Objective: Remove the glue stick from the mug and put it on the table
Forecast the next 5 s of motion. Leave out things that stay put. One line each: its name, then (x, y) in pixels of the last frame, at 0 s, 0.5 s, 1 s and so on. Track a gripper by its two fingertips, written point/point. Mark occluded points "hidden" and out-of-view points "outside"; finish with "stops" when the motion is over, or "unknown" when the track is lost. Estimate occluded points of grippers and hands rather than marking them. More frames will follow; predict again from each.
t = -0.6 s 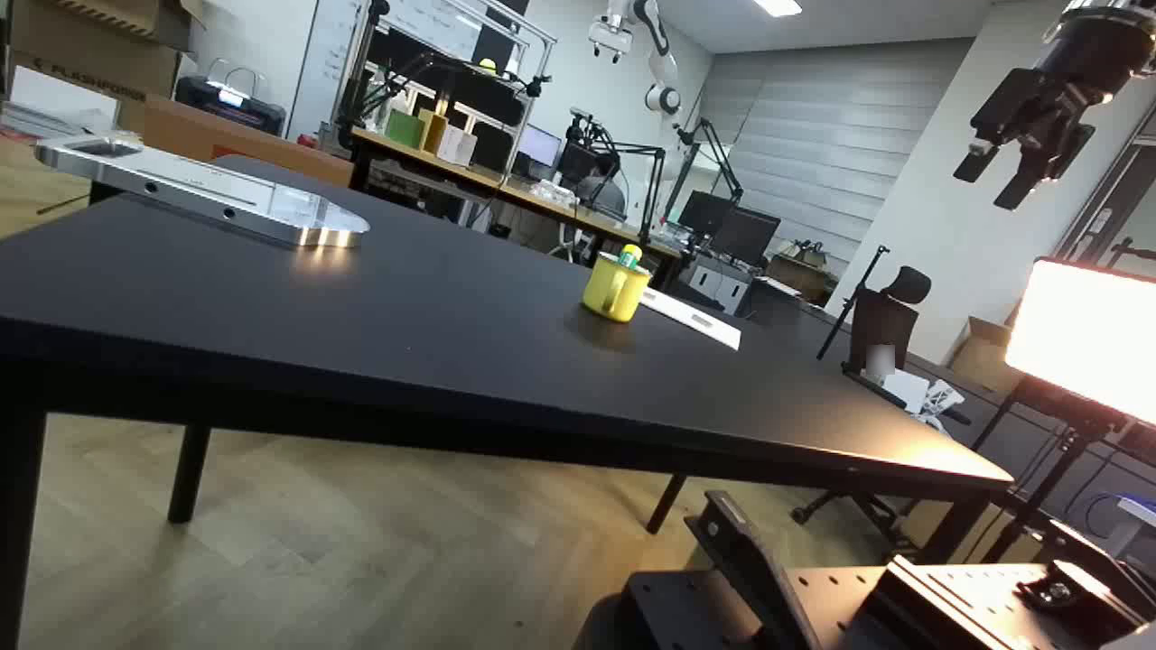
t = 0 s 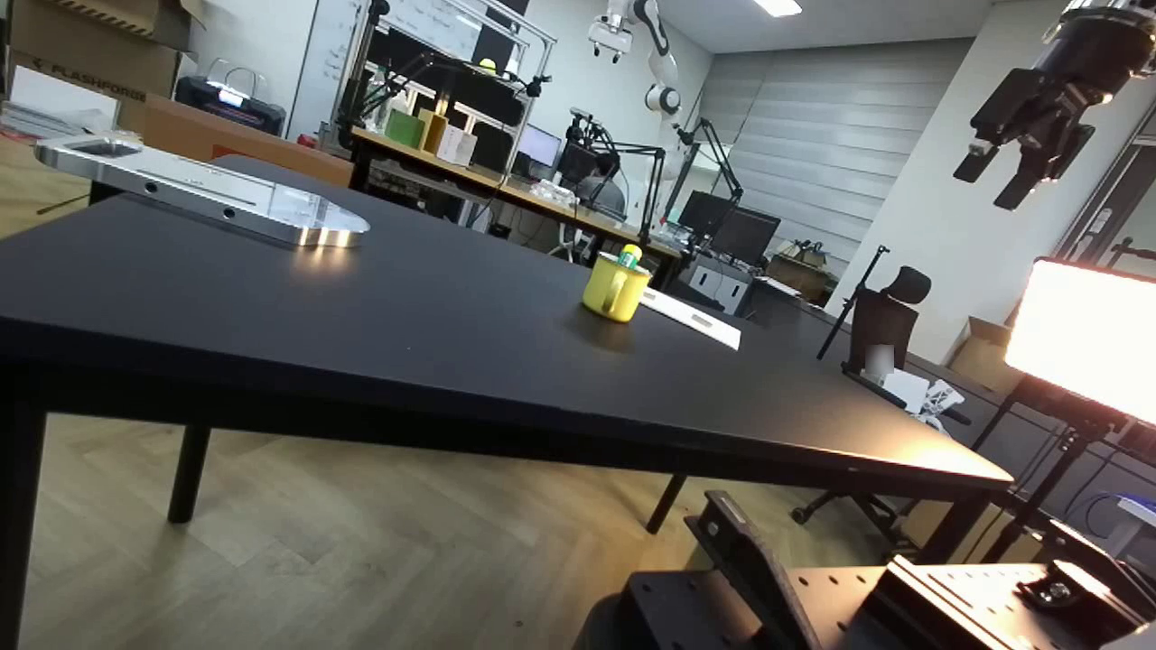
gripper: (1001, 205)/(965, 181) (1001, 206)/(964, 181) (954, 207)/(915, 186) (858, 203)/(819, 181) (756, 191)/(720, 164) (695, 208)/(660, 181) (670, 235)/(635, 206) (662, 259)/(627, 231) (647, 277)/(621, 257) (636, 268)/(622, 258) (642, 269)/(619, 253)

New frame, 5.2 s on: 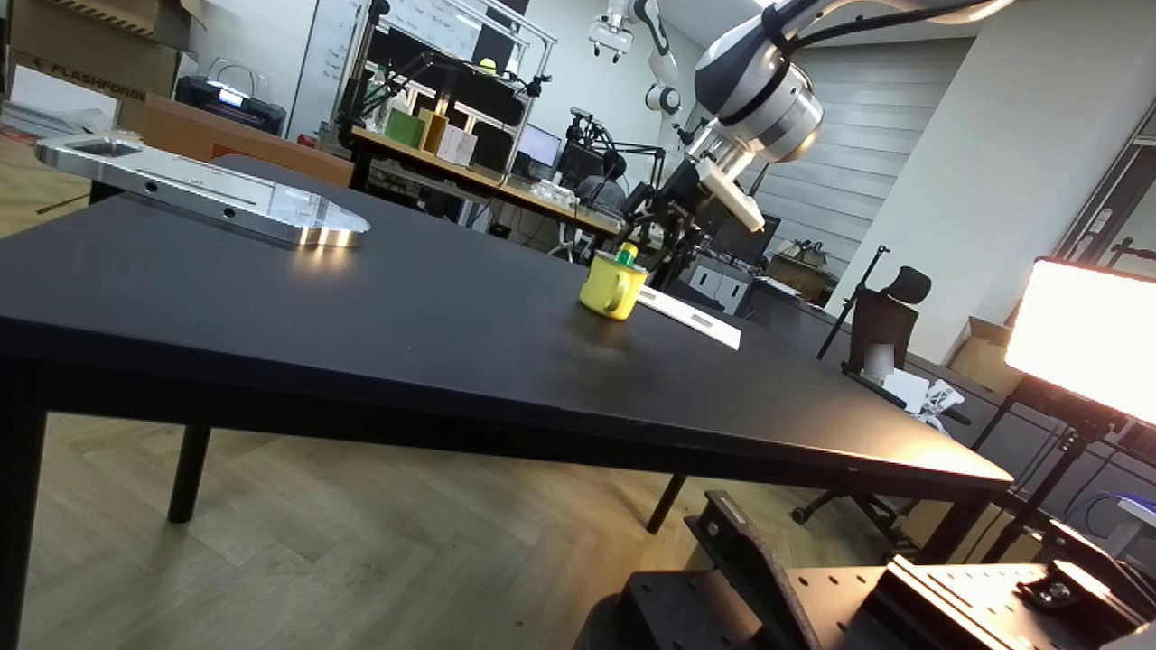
green and yellow glue stick: (618, 276) (618, 276) (618, 276) (629, 258) (640, 240) (676, 222) (714, 248) (720, 277) (720, 297) (721, 313) (725, 319)
gripper: (648, 268)/(618, 247) (648, 261)/(614, 235) (635, 254)/(612, 237) (637, 257)/(625, 247) (651, 235)/(639, 225) (692, 192)/(680, 182) (736, 223)/(724, 217) (736, 255)/(722, 250) (738, 268)/(724, 264) (740, 288)/(726, 285) (741, 289)/(722, 285)

